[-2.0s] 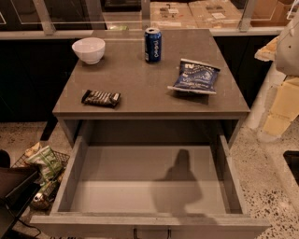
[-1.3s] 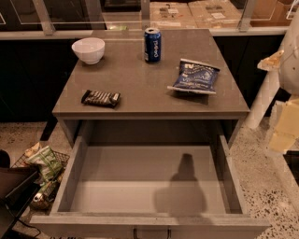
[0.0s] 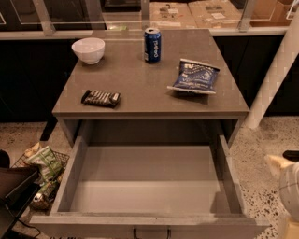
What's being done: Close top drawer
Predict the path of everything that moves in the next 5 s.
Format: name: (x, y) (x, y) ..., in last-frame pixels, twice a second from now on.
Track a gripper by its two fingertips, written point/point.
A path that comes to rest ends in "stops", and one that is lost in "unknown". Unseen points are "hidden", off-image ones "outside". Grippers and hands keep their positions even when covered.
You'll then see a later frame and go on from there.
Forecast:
grey top drawer: (150, 181) (150, 181) (150, 181) (150, 181) (150, 181) (150, 181) (150, 181) (150, 182) (150, 183) (150, 183) (152, 173)
robot gripper with yellow fingers: (266, 157)/(281, 237) (264, 159)/(281, 237) (252, 166)/(269, 237) (234, 177)/(251, 237) (216, 187)/(234, 237) (208, 192)/(225, 237) (200, 196)/(216, 237) (202, 208)/(210, 237) (203, 212)/(208, 237) (202, 211)/(208, 237) (201, 200)/(207, 228)

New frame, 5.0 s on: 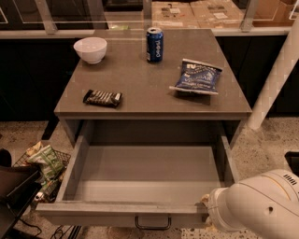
grey top drawer: (152, 173) (151, 175) (150, 169) (150, 167) (151, 162) (151, 156) (151, 147) (151, 143) (151, 137) stops
robot gripper with yellow fingers: (201, 200)/(207, 228) (200, 200)/(206, 228) (199, 193)/(204, 220) (199, 188)/(205, 214) (199, 179)/(204, 203) (198, 168)/(203, 191) (198, 161)/(200, 175) (195, 149)/(199, 165) (193, 141)/(195, 149) (190, 140)/(193, 147) (192, 138)/(193, 146)

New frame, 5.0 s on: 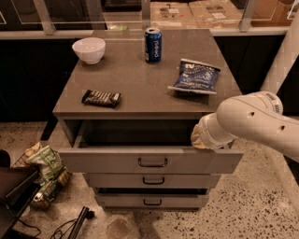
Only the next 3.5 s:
grey top drawer: (151, 137) (151, 137) (151, 137) (151, 137) (151, 137) (151, 137) (151, 134) (151, 131)
robot gripper with yellow fingers: (192, 138)/(193, 146) (197, 150)/(198, 158) (202, 163)/(203, 171) (202, 176)/(203, 184) (191, 190)/(192, 197) (187, 184)/(187, 191) (183, 172)/(184, 178) (183, 167)/(184, 173)

